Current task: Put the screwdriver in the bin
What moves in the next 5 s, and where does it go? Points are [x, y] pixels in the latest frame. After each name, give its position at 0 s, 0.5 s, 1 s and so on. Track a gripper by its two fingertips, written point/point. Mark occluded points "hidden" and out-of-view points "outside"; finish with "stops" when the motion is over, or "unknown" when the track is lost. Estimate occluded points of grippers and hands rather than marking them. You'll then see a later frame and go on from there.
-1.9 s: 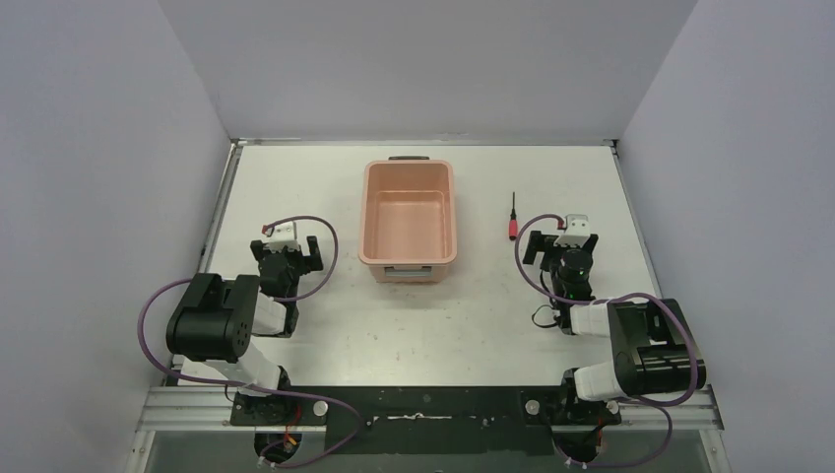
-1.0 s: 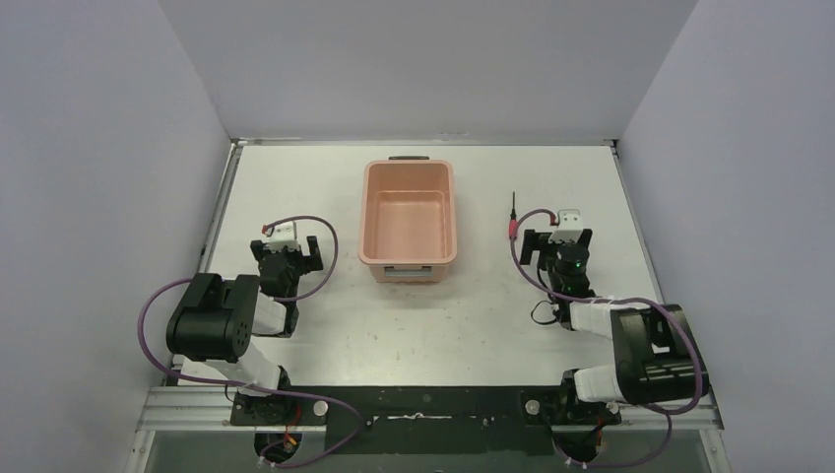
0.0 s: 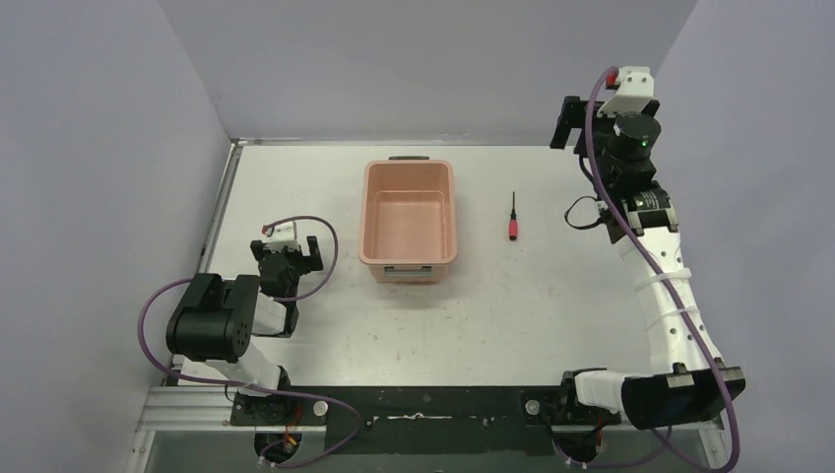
red-handled screwdriver: [513, 217] [513, 217] [513, 217] [513, 217] [513, 217] [514, 218] [524, 179] [515, 149] [490, 132] [412, 170] [415, 208]
right gripper: [556, 146]/[633, 148] [556, 136]/[634, 138] [537, 160]/[597, 161] [512, 198]/[553, 198] [504, 219]/[535, 219] [508, 223]/[523, 223] [519, 185]/[530, 185] [510, 157]/[523, 157] [483, 141]/[498, 141] [406, 182]/[420, 182] [409, 218]/[422, 218]

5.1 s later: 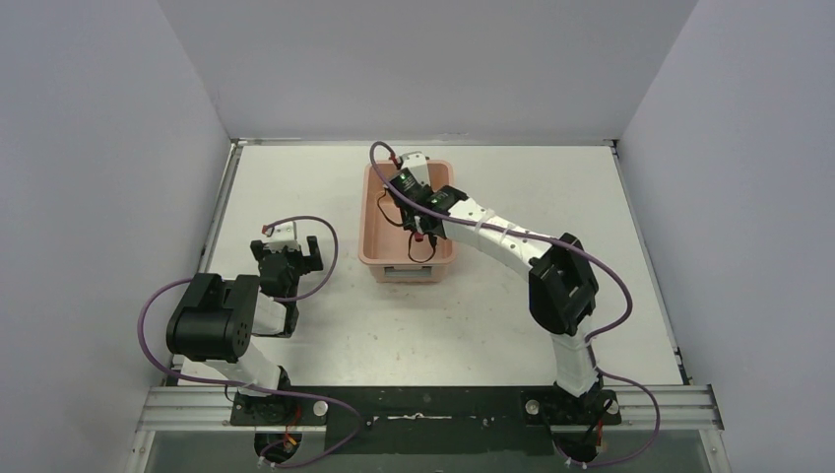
red-handled screwdriver: [417, 218] [419, 235] stops
right gripper: [411, 227]/[424, 227] [411, 245]/[425, 245] [408, 246]/[429, 246] [396, 246]/[440, 243] [390, 229]/[439, 225] [392, 195]/[450, 189] [426, 177]/[487, 170] [459, 159]/[524, 151] [500, 154]/[569, 149] [540, 156]/[610, 154] [549, 159]/[621, 157]

